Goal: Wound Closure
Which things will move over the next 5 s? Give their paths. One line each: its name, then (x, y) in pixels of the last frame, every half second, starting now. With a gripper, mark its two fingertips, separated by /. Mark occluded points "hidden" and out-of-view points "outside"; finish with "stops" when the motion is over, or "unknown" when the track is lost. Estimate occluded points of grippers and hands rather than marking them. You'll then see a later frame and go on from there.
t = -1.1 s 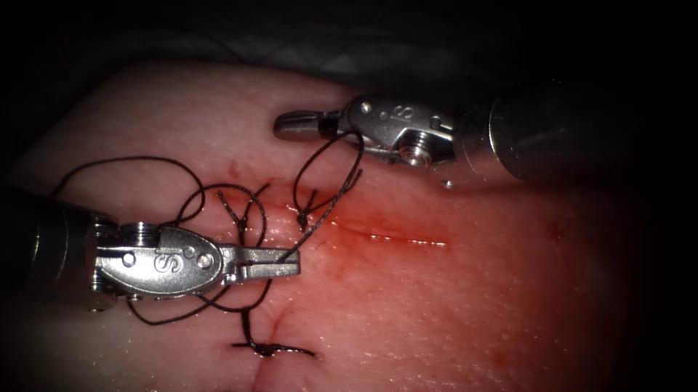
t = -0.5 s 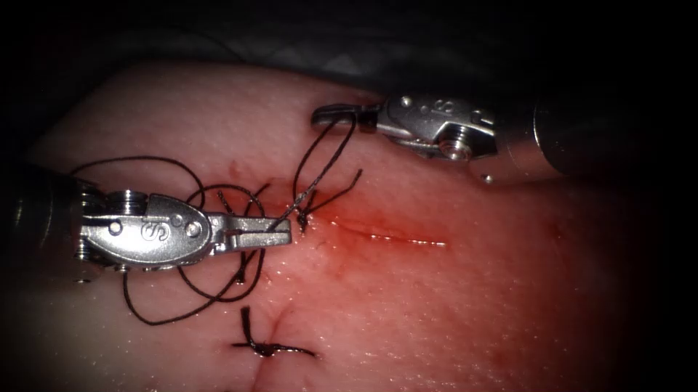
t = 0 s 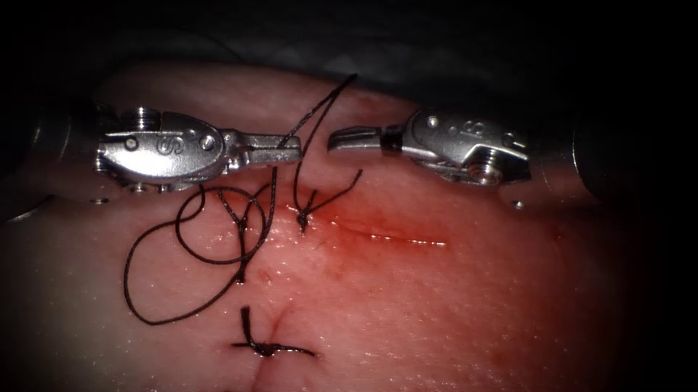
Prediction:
left gripper: (300, 142)/(300, 156) (319, 152)/(319, 165) (330, 157)/(330, 170) (330, 154)/(331, 167) (332, 149)/(333, 158) (334, 137)/(334, 145) (334, 131)/(332, 141) (333, 131)/(330, 140) (332, 132)/(329, 143) (332, 143)/(330, 154) (332, 149)/(330, 161)
right gripper: (329, 137)/(329, 147) (310, 115)/(310, 124) (291, 95)/(292, 105) (279, 90)/(281, 100) (289, 107)/(293, 117) (310, 143)/(316, 151) (319, 168)/(337, 183) (313, 168)/(354, 198) (321, 171)/(366, 200) (329, 175)/(374, 202) (333, 182)/(375, 208)

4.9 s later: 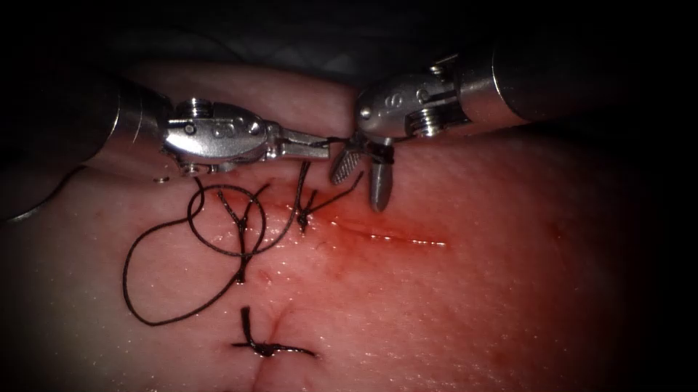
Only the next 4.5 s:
black suture thread: (227, 211) (224, 215) (221, 218) (217, 223) (210, 235) (205, 246) (203, 253) stops
left gripper: (334, 144)/(332, 156) (324, 168)/(322, 180) (313, 193)/(312, 205) (304, 228)/(303, 241) (299, 308)/(297, 322) (296, 371)/(292, 387) outside outside outside outside
right gripper: (334, 183)/(378, 210) (331, 179)/(362, 198) (327, 174)/(346, 186) (324, 171)/(332, 176) (316, 170)/(325, 175) (311, 168)/(319, 173) (309, 164)/(317, 169) (303, 164)/(310, 170) (300, 158)/(308, 164) (302, 145)/(310, 151)

